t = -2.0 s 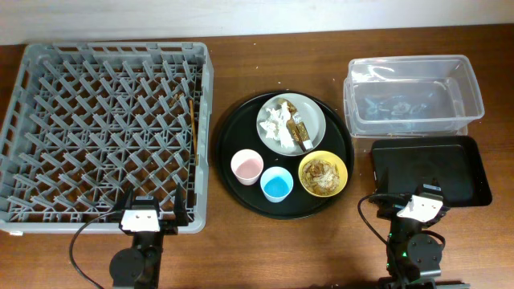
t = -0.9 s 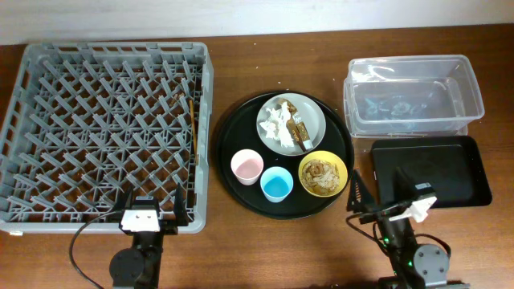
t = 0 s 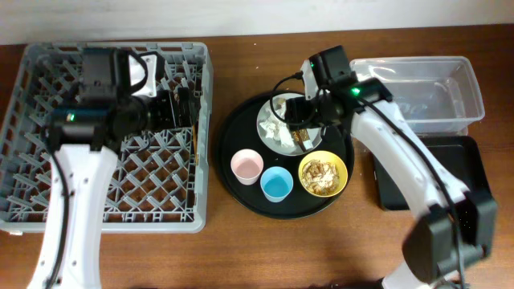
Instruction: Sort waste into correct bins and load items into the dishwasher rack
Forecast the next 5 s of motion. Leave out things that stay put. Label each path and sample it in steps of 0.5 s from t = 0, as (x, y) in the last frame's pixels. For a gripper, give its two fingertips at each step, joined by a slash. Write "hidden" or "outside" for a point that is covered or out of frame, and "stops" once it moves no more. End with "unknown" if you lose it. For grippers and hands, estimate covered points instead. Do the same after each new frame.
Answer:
brown snack wrapper: (297, 126) (296, 124) (298, 121) (360, 97) (386, 87) stops
crumpled white napkin: (277, 124) (277, 124) (277, 124) (277, 124) (308, 118) (361, 107) (393, 102) (395, 101) (395, 101) hidden (395, 101)
blue cup: (276, 184) (276, 184) (276, 184) (276, 184) (276, 184) (276, 184) (276, 184) (278, 174) (270, 147) (229, 135) (165, 136)
robot's left gripper: (158, 110)/(199, 104) (164, 98)/(209, 105) (164, 98)/(209, 105) (164, 98)/(208, 106) (164, 98)/(209, 105) (164, 98)/(209, 105) (163, 89)/(208, 97) (169, 114)/(212, 120) (233, 116)/(237, 121) (249, 129)/(246, 136) (143, 149)/(167, 140)
robot's right gripper: (286, 117)/(310, 114) (303, 132)/(303, 132) (293, 125)/(303, 126) (400, 73)/(406, 80) (264, 124)/(293, 120) (381, 60)/(381, 60) (332, 119)/(365, 125) (287, 185)/(292, 185) (275, 135)/(275, 135) (266, 120)/(266, 120) (293, 131)/(315, 126)

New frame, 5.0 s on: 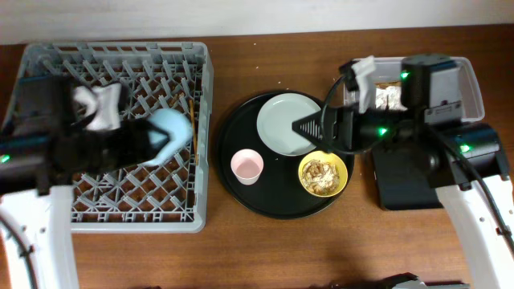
blue cup: (165, 136) (132, 174) (104, 204) stops
pink cup: (247, 166) (247, 166) (248, 167) (250, 162) (236, 146) (192, 145) (125, 174) (58, 204) stops
yellow bowl: (323, 173) (323, 173) (323, 173) (323, 173) (323, 173) (323, 173) (323, 173) (323, 173) (341, 169) (395, 151) (362, 164)
food scraps: (321, 176) (321, 176) (321, 176) (321, 176) (321, 176) (321, 176) (321, 176) (321, 176) (341, 173) (410, 179) (412, 178)
robot's left gripper: (143, 149)/(167, 140) (95, 212)/(111, 189) (88, 163)/(122, 137) (193, 137)/(204, 129) (246, 154)/(243, 156) (83, 185)/(102, 163) (58, 213)/(71, 186) (139, 141)/(180, 135) (171, 134)/(213, 138) stops
robot's right gripper: (293, 131)/(315, 126) (272, 174)/(305, 163) (258, 165)/(280, 160) (270, 151)/(270, 151) (258, 132)/(258, 132) (298, 142)/(323, 137) (302, 152)/(330, 147) (308, 166)/(330, 167) (313, 169)/(313, 169) (387, 145)/(387, 145) (420, 141)/(420, 141)

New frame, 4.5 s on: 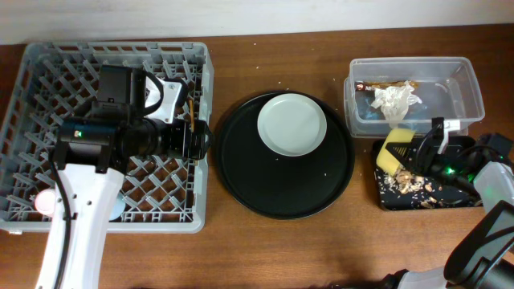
yellow bowl: (395, 151) (362, 164) (329, 177) (302, 187) (302, 187) (302, 187) (289, 182) (226, 158) (162, 133) (111, 114) (113, 112)
robot's left gripper: (171, 134)/(213, 138) (171, 134)/(213, 138) (171, 135)/(213, 139) (171, 136)/(213, 140) (171, 135)/(212, 139) (171, 135)/(212, 139) (269, 172)/(290, 180) (136, 110)/(136, 110) (94, 133)/(94, 133) (62, 141)/(86, 121) (78, 121)/(78, 121)
robot's right gripper: (387, 145)/(387, 145) (420, 141)/(420, 141) (322, 168)/(322, 168) (274, 159)/(300, 147) (369, 167)/(422, 155) (351, 178)/(393, 169) stops

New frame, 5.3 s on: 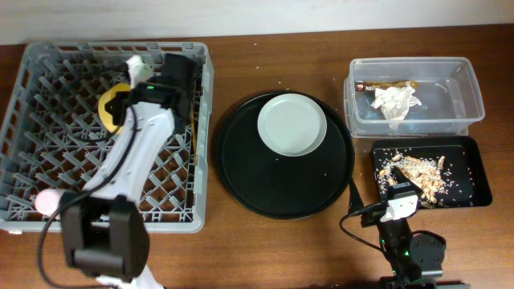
yellow bowl: (118, 108) (113, 113) (130, 121) (144, 128) (144, 128) (144, 128) hidden (144, 128) stops
light grey plate: (291, 124) (291, 124) (294, 124) (296, 127) (261, 130) (98, 105) (86, 125) (92, 130) stops
robot's left gripper: (106, 107)/(106, 107) (107, 109)/(107, 109) (190, 128)/(221, 126) (259, 141)/(277, 140) (238, 103)/(238, 103) (44, 104)/(44, 104) (70, 109)/(99, 109) (92, 171)/(153, 166) (107, 187)/(150, 173) (122, 189)/(162, 179) (122, 189)/(162, 179)

